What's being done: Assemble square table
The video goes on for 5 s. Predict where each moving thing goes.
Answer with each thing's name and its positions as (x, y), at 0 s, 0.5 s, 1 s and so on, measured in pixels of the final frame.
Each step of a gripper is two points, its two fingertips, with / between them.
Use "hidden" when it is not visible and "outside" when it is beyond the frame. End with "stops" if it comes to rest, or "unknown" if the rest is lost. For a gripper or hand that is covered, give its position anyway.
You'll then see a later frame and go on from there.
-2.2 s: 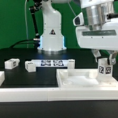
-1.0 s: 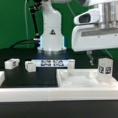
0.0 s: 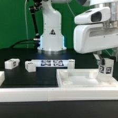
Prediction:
gripper: (103, 64)/(112, 62) (103, 64)/(111, 63) (101, 64)/(111, 63) (101, 64)/(110, 64) (102, 64)/(109, 65) (99, 63)/(112, 65) (95, 64)/(116, 64) (95, 65)/(117, 63) (98, 66)/(117, 63) (100, 66)/(111, 63) (101, 66)/(110, 64)

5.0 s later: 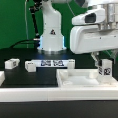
gripper: (101, 66)/(110, 64) (100, 65)/(110, 65) (100, 65)/(110, 65) (103, 65)/(110, 66) (104, 64)/(111, 66) (99, 65)/(117, 66) (96, 66)/outside (96, 67)/(117, 64) (97, 68)/(114, 63) (102, 66)/(110, 65) (100, 66)/(110, 65)

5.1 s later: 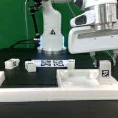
gripper: (100, 66)/(110, 65) (100, 66)/(110, 65) (101, 65)/(110, 66) (100, 65)/(113, 66) (97, 65)/outside (96, 67)/outside (98, 67)/(117, 63) (102, 67)/(112, 64) (102, 66)/(111, 65) (101, 66)/(111, 65) (102, 65)/(112, 66)

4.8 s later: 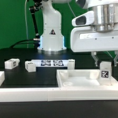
gripper: (102, 66)/(112, 66) (103, 65)/(112, 66) (101, 65)/(115, 66) (97, 66)/outside (96, 67)/outside (97, 68)/(117, 65) (97, 68)/(113, 65) (102, 67)/(110, 66) (101, 67)/(111, 66) (101, 66)/(111, 66) (103, 66)/(111, 66)

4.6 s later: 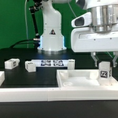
white tagged table leg: (105, 74) (106, 74) (106, 74) (106, 74) (106, 74) (106, 74) (106, 74) (106, 74) (103, 74) (101, 74) (99, 74)
white square tabletop: (86, 80) (86, 80) (86, 80) (86, 80) (86, 80) (86, 80) (86, 80) (86, 80) (83, 80) (81, 79) (80, 79)
gripper: (101, 66)/(111, 66) (103, 66)/(111, 67) (101, 65)/(115, 67) (97, 66)/outside (96, 67)/outside (98, 67)/(116, 64) (103, 66)/(111, 65) (102, 66)/(111, 65) (101, 65)/(111, 65) (96, 65)/(106, 66) (91, 64)/(112, 65)

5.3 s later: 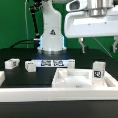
gripper: (88, 51)/(110, 51) (86, 49)/(108, 48) (85, 48)/(107, 47) (79, 47)/(100, 45) (71, 51)/(90, 50) (66, 57)/(83, 56) (64, 57)/(81, 56) (63, 57)/(79, 57) (64, 58)/(80, 57) (65, 58)/(81, 57) (65, 59)/(81, 58)

